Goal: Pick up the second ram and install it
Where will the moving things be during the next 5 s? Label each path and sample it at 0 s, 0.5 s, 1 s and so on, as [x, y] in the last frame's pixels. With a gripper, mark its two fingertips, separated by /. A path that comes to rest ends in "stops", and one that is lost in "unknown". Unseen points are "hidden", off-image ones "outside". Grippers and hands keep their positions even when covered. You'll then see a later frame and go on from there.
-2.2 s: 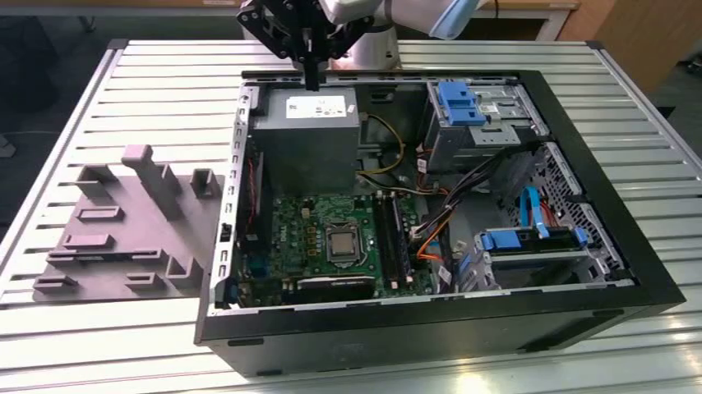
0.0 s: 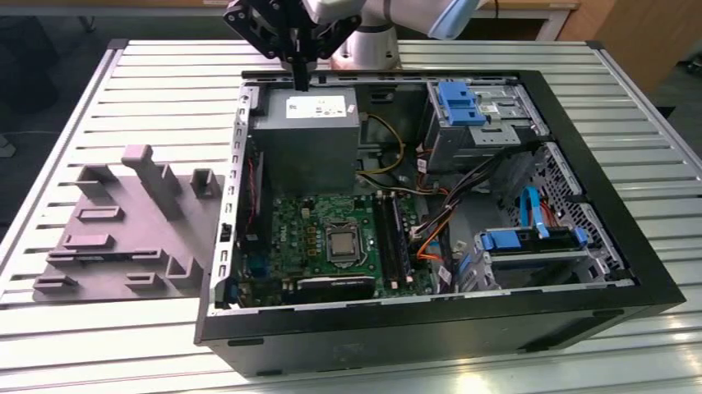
gripper: [303, 91]/[303, 91] [302, 91]/[301, 91] [300, 92]/[299, 92] [297, 92]/[296, 92] [295, 92]/[295, 92] [293, 92]/[292, 92] [290, 92]/[289, 92] [287, 92]/[286, 92] [284, 92]/[283, 92] [280, 92]/[280, 92] [277, 92]/[276, 92]

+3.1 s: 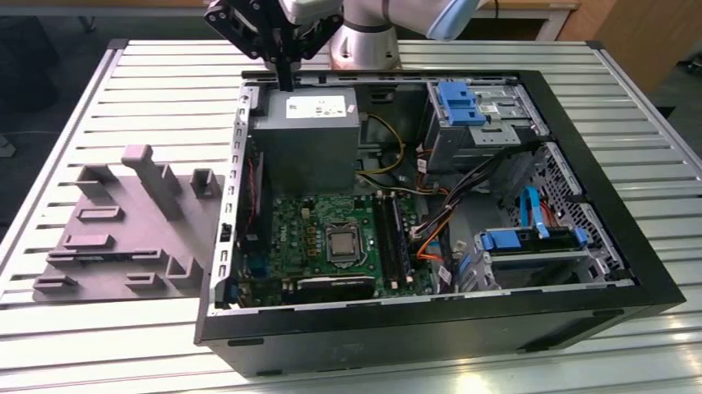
gripper: [289, 92]/[289, 92] [286, 92]/[285, 92] [283, 92]/[282, 92] [279, 92]/[279, 92] [276, 92]/[276, 92] [273, 92]/[272, 92] [270, 92]/[269, 92] [267, 92]/[266, 92] [264, 93]/[263, 92] [261, 93]/[260, 93] [258, 93]/[257, 93]

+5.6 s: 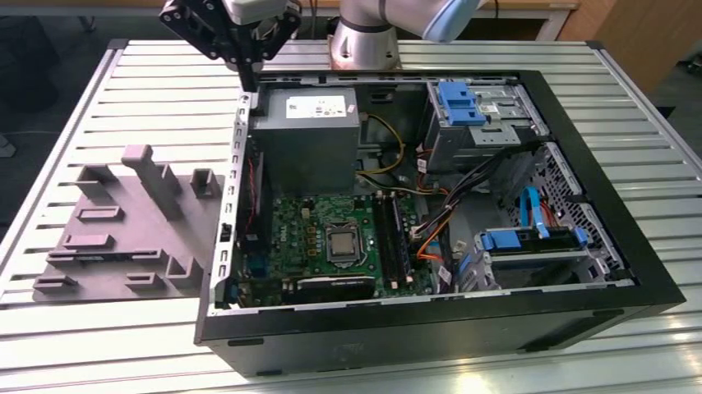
gripper: [254, 93]/[253, 93] [250, 93]/[250, 93] [247, 93]/[247, 93] [244, 93]/[244, 93] [241, 93]/[240, 93] [238, 93]/[237, 93] [234, 93]/[234, 93] [229, 94]/[229, 94] [225, 94]/[225, 94] [221, 94]/[221, 94] [218, 94]/[217, 94]

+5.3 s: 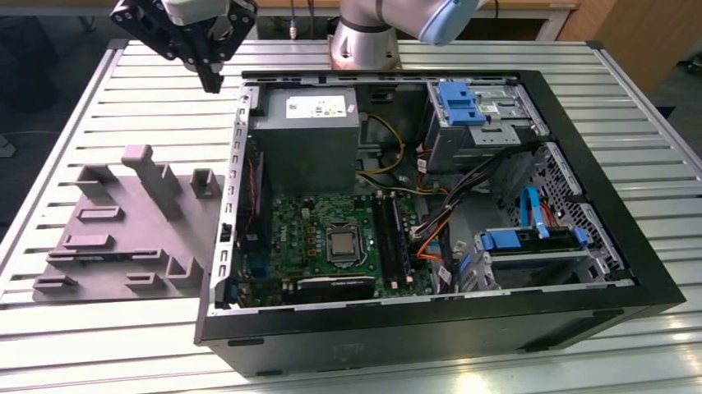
gripper: [216, 94]/[215, 94] [212, 94]/[211, 94] [208, 94]/[207, 94] [203, 94]/[203, 94] [200, 94]/[200, 94] [198, 95]/[197, 95] [195, 95]/[194, 95] [191, 95]/[191, 95] [189, 95]/[188, 95] stops

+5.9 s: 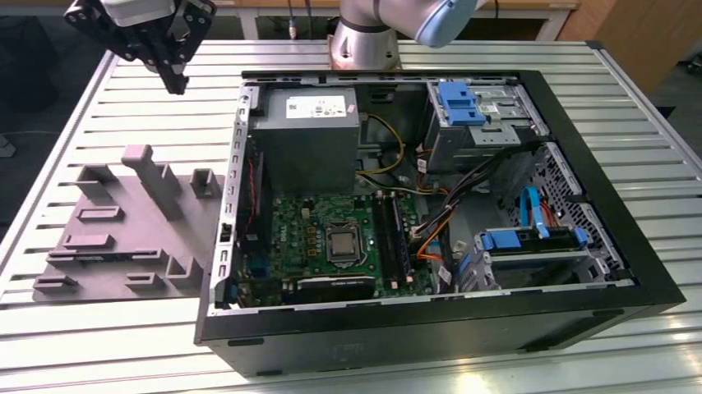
gripper: [180, 95]/[179, 95] [178, 96]/[177, 96] [175, 96]/[174, 96] [172, 96]/[171, 96] [169, 96]/[168, 96] [167, 97]/[166, 97] [165, 97]/[164, 97] [163, 97]/[163, 97] stops

